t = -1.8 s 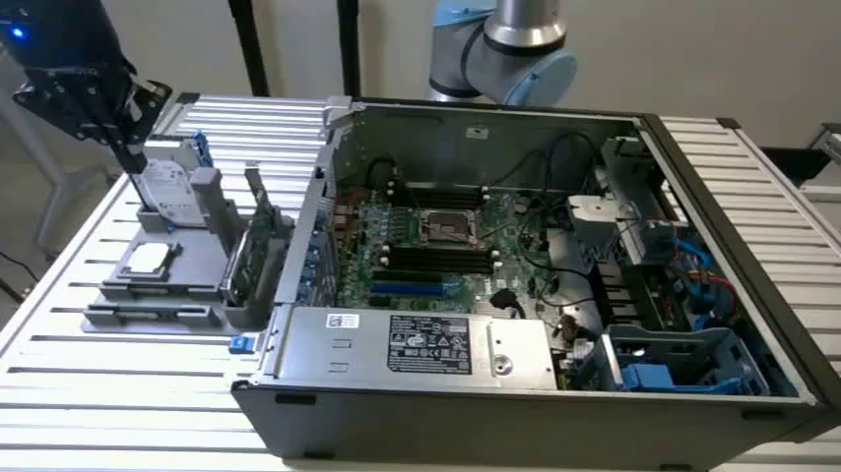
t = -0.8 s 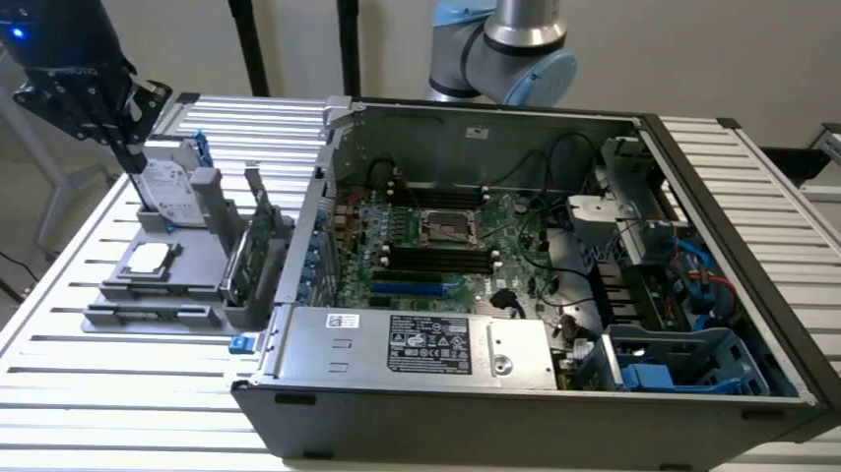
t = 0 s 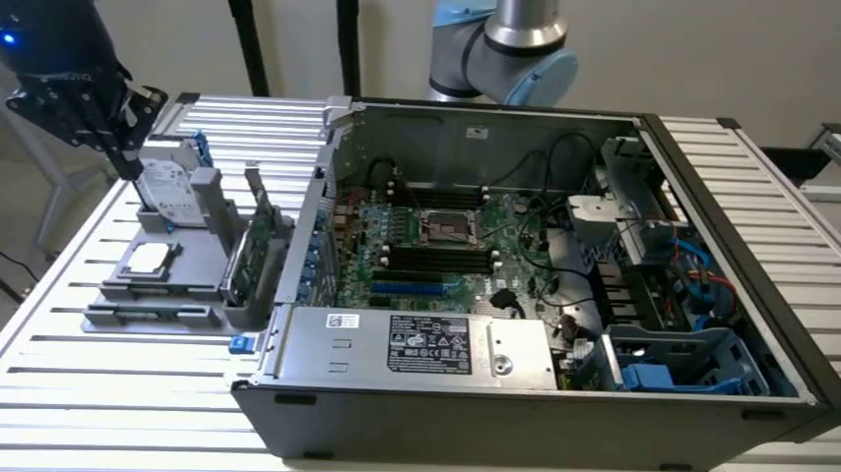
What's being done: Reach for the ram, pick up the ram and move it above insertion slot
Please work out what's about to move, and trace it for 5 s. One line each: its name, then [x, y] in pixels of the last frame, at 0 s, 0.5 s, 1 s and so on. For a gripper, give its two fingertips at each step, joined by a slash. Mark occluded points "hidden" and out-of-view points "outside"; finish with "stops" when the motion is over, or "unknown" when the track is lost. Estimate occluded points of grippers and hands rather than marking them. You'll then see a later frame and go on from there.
gripper: [137, 174]/[137, 174] [129, 186]/[129, 186] [121, 198]/[120, 198] [117, 203]/[116, 203] [116, 203]/[116, 203] [116, 203]/[116, 203] [116, 203]/[116, 203] [113, 203]/[112, 203] stops

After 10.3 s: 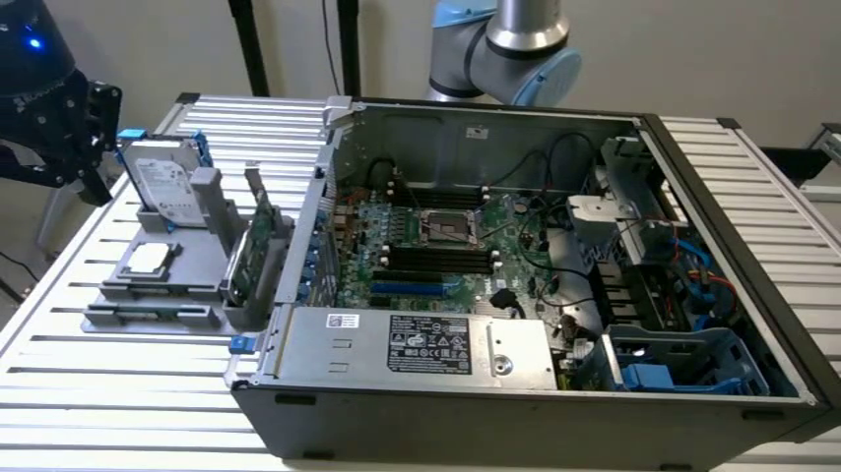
gripper: [102, 202]/[101, 202] [101, 202]/[101, 203] [101, 202]/[100, 203] [101, 202]/[100, 204] [108, 196]/[94, 211] [115, 194]/[89, 222] [118, 202]/[94, 230] [119, 209]/[98, 237] [120, 218]/[100, 247] [121, 229]/[102, 259] [121, 238]/[103, 268]

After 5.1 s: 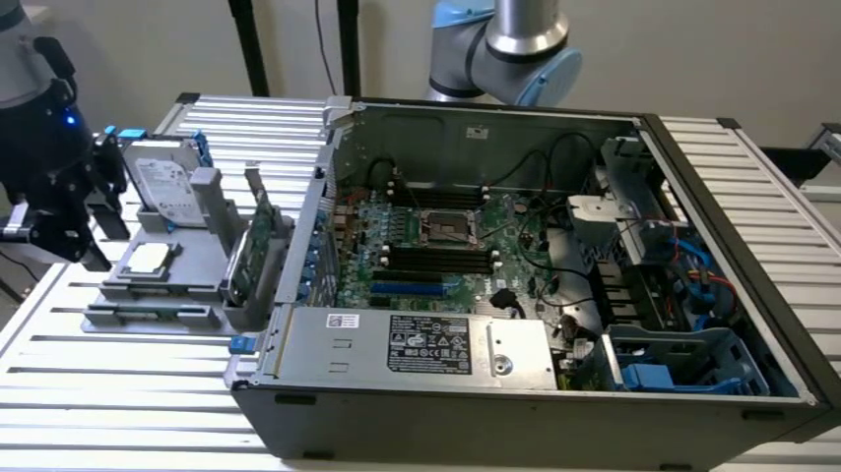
gripper: [121, 240]/[103, 270] [122, 248]/[105, 278] [125, 254]/[109, 284] [130, 259]/[115, 289] [134, 265]/[119, 295] [138, 270]/[124, 300] [141, 275]/[128, 305] [145, 280]/[131, 310] [148, 285]/[135, 314] [151, 289]/[139, 319] [156, 293]/[144, 322]

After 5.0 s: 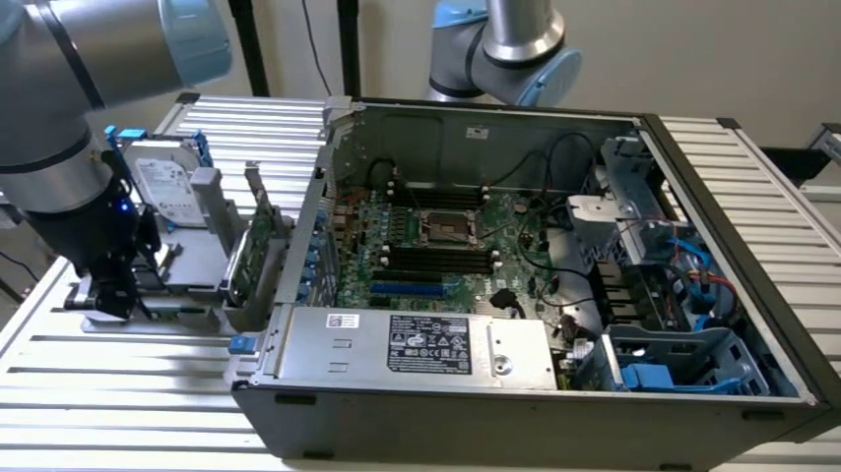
green RAM module: [152, 313] [152, 313] [152, 313] [152, 313] [152, 313] [152, 313] [152, 313] [152, 313] [150, 310] [143, 301] [136, 292]
gripper: [156, 293]/[144, 322] [160, 296]/[149, 325] [163, 300]/[152, 329] [163, 304]/[155, 325] [163, 309]/[158, 321] [161, 314]/[160, 316] [161, 314]/[161, 316] [161, 314]/[161, 316] [160, 312]/[159, 314] [155, 306]/[154, 308] [148, 297]/[147, 299]

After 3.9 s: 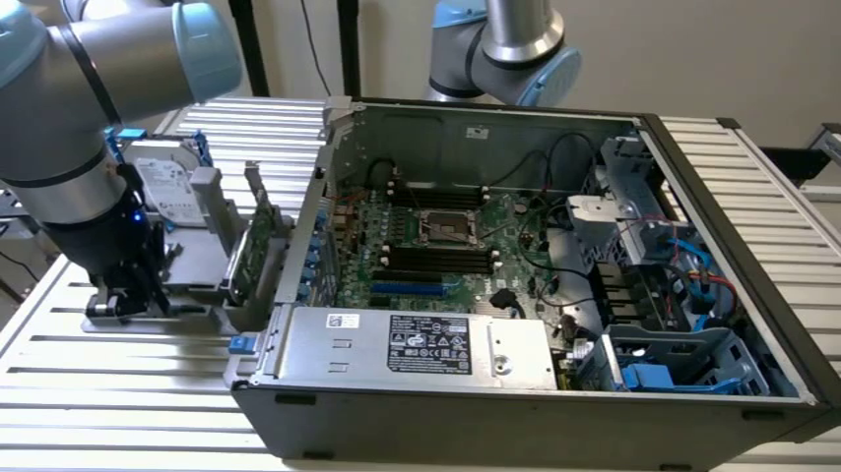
green RAM module: [151, 312] [144, 303] [137, 294] [130, 285] [122, 274] [114, 260] [115, 245] [121, 229] [133, 212] [146, 196] [160, 182]
gripper: [160, 313]/[159, 314] [156, 308]/[155, 310] [150, 299]/[149, 301] [143, 287]/[142, 289] [136, 274]/[135, 276] [129, 261]/[128, 263] [126, 247]/[125, 249] [140, 231]/[139, 233] [156, 214]/[155, 216] [172, 196]/[171, 198] [185, 180]/[184, 182]

